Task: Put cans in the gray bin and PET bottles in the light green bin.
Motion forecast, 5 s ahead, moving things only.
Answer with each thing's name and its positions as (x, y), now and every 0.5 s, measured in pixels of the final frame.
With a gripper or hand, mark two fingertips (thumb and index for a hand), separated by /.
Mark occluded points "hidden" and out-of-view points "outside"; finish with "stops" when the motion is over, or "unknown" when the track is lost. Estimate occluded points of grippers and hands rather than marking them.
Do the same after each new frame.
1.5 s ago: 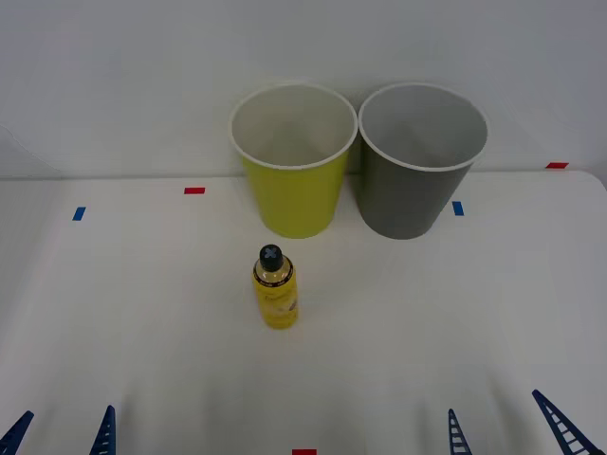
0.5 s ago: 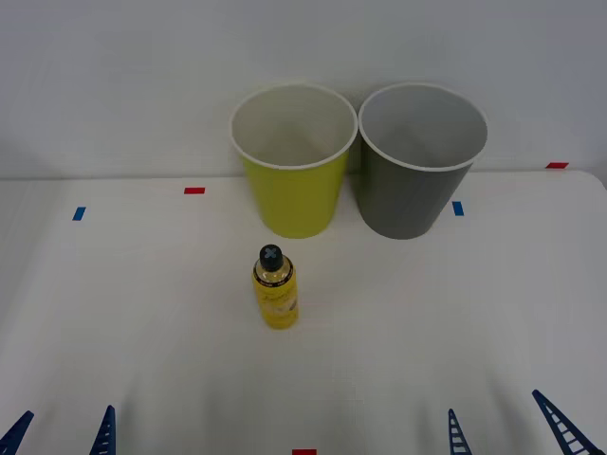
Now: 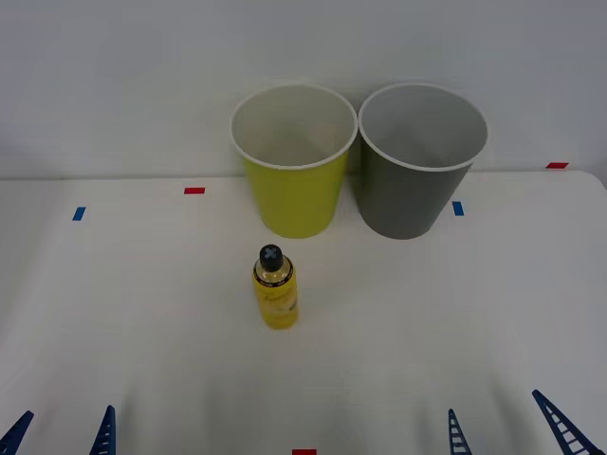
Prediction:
robot's left gripper: (108, 411)/(33, 415) (108, 411)/(33, 415) (108, 411)/(33, 415) (108, 411)/(33, 415) (108, 411)/(33, 415) (108, 411)/(33, 415) (108, 411)/(33, 415) (112, 416)/(39, 420) (168, 396)/(105, 369) (220, 374)/(167, 335) (272, 347)/(220, 309)

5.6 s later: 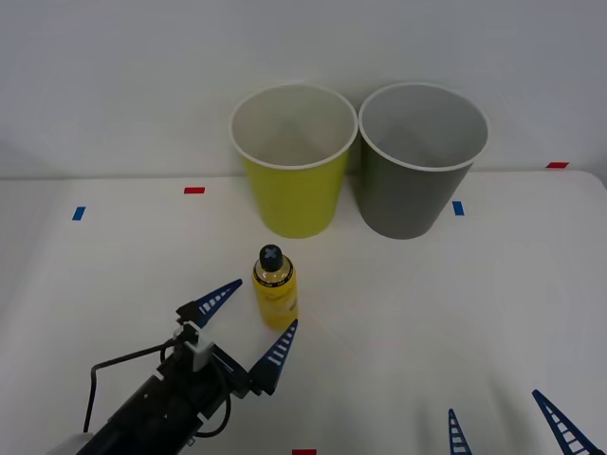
yellow PET bottle: (276, 289) (276, 290) (276, 291) (262, 270) (239, 233) (215, 196) (207, 118) (232, 57) (266, 60) (271, 109) (277, 158)
robot's left gripper: (293, 323)/(242, 285) (317, 299)/(265, 264) (316, 280)/(276, 255) (295, 274)/(284, 266) (283, 257)/(272, 250) (241, 190)/(228, 185) (229, 99)/(213, 94) (253, 24)/(237, 20) (314, 20)/(299, 16) (324, 29)/(304, 23) (318, 26)/(254, 2)

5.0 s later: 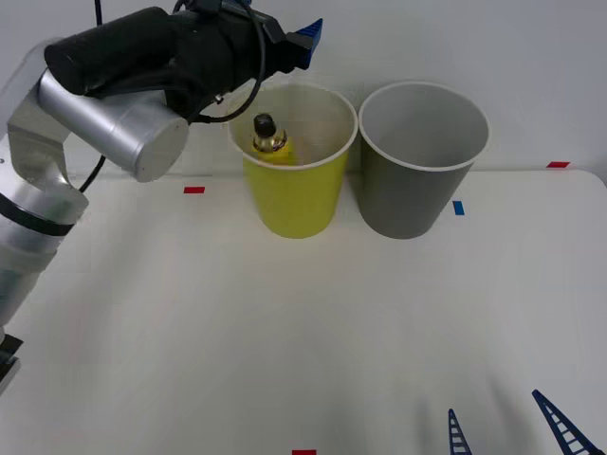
yellow PET bottle: (277, 158) (282, 171) (285, 171) (289, 172) stops
robot's left gripper: (318, 26)/(254, 2) (275, 48)/(205, 16) (201, 165)/(129, 137) (153, 232)/(79, 220) (134, 273)/(62, 268) (119, 362)/(45, 354) (107, 415)/(29, 408) (94, 443)/(9, 442) stops

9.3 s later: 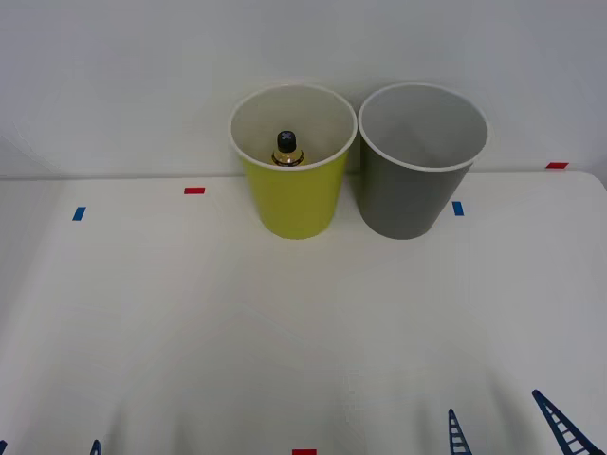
yellow PET bottle: (289, 174) (289, 174) (289, 174) (289, 174) (289, 174) (289, 166) (289, 123) hidden hidden hidden hidden
silver drink can: hidden hidden hidden (396, 292) (354, 301) (320, 308) stops
human hand: outside outside outside (417, 301)/(381, 281) (463, 230)/(441, 206) (472, 161)/(460, 137) (336, 102)/(318, 91) outside outside outside outside

